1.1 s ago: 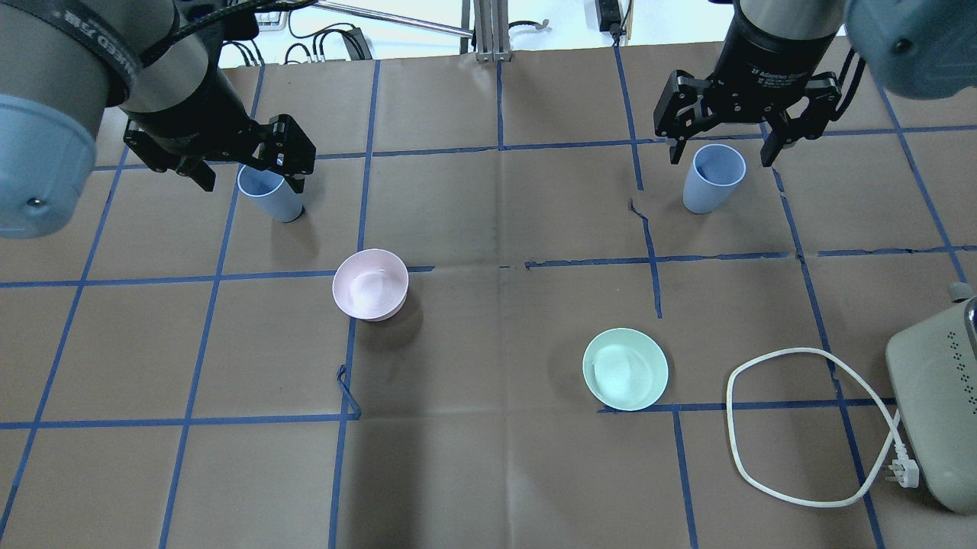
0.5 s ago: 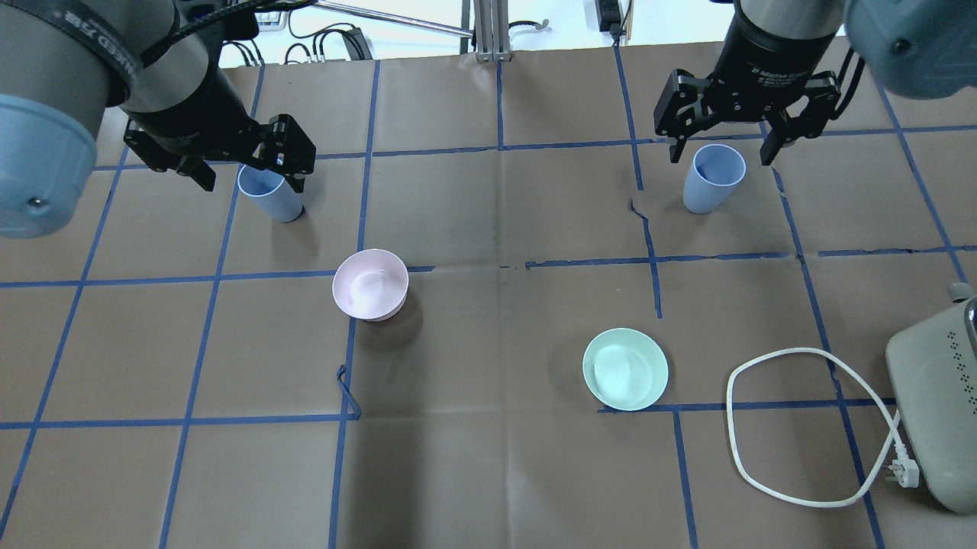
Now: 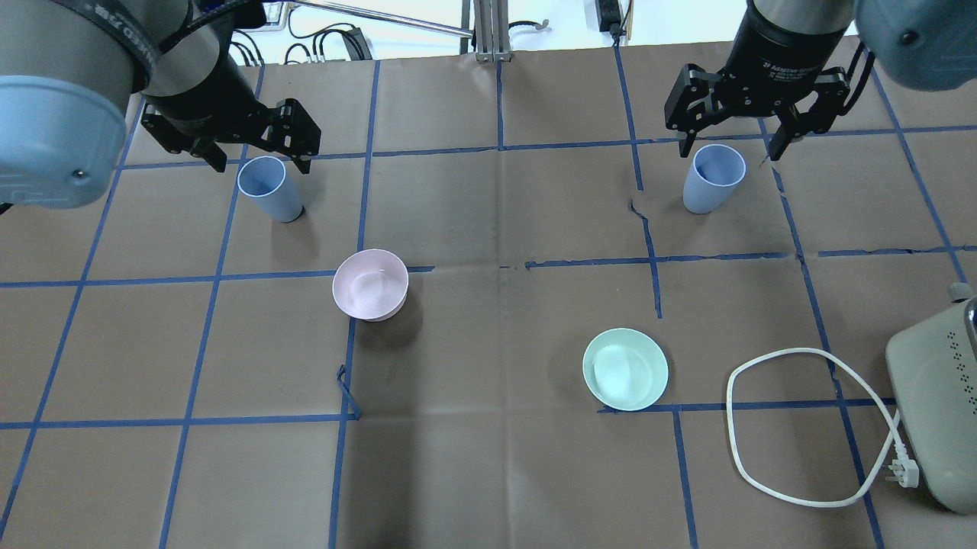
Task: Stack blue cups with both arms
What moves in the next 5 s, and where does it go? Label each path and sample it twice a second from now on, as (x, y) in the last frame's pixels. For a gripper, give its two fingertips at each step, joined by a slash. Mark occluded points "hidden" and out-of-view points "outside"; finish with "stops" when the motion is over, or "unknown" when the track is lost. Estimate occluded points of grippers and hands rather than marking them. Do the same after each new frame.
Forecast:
blue cup: (270, 189) (270, 189) (270, 189) (271, 189) (273, 187) (289, 180) (320, 167) (415, 150) (446, 159) (476, 169) (490, 174)
blue cup: (713, 178) (713, 178) (713, 178) (713, 178) (713, 178) (714, 178) (717, 178) (723, 159) (739, 153) (754, 148) (754, 141)
robot's left gripper: (230, 169)/(306, 169) (233, 138)/(299, 137) (263, 144)/(318, 144) (277, 167)/(326, 168) (283, 181)/(319, 181) (299, 182)/(302, 182) (327, 167)/(329, 167) (431, 145)/(434, 145) (497, 154)/(500, 154) (508, 174)/(511, 174) (496, 173)/(530, 169)
robot's right gripper: (688, 151)/(770, 155) (771, 136)/(848, 138) (769, 130)/(835, 130) (737, 136)/(795, 138) (721, 162)/(774, 164) (721, 178)/(765, 180) (736, 178)/(749, 179) (749, 158)/(752, 158) (794, 132)/(798, 132) (796, 134)/(800, 134) (792, 144)/(796, 144)

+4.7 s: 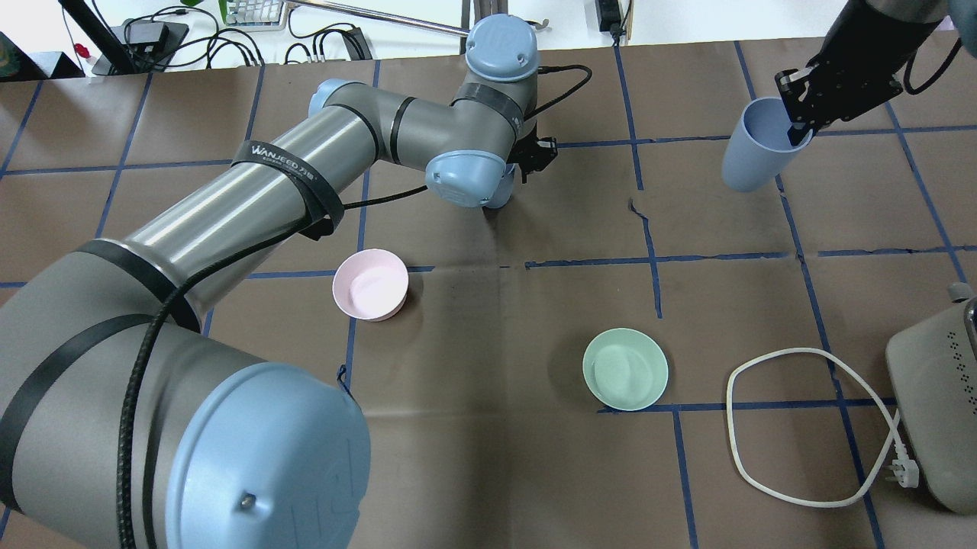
blue cup: (762, 145) (746, 138) (713, 129) (626, 114) (517, 119) (486, 126) (488, 133) (488, 149) stops
robot's left gripper: (503, 178)/(523, 176) (484, 160)/(535, 155) (428, 131)/(490, 128) (377, 122)/(448, 120) (289, 162)/(367, 159) (258, 182)/(338, 177) (253, 182)/(332, 177) (251, 183)/(331, 178) stops
robot's right gripper: (794, 140)/(798, 140) (792, 142)/(795, 142) (736, 125)/(740, 125) (619, 112)/(622, 112) (532, 118)/(536, 119) (511, 128)/(515, 128) (516, 131)/(519, 132) (513, 136)/(521, 137) (497, 118)/(545, 125) (577, 112)/(647, 113) (666, 173)/(745, 173)

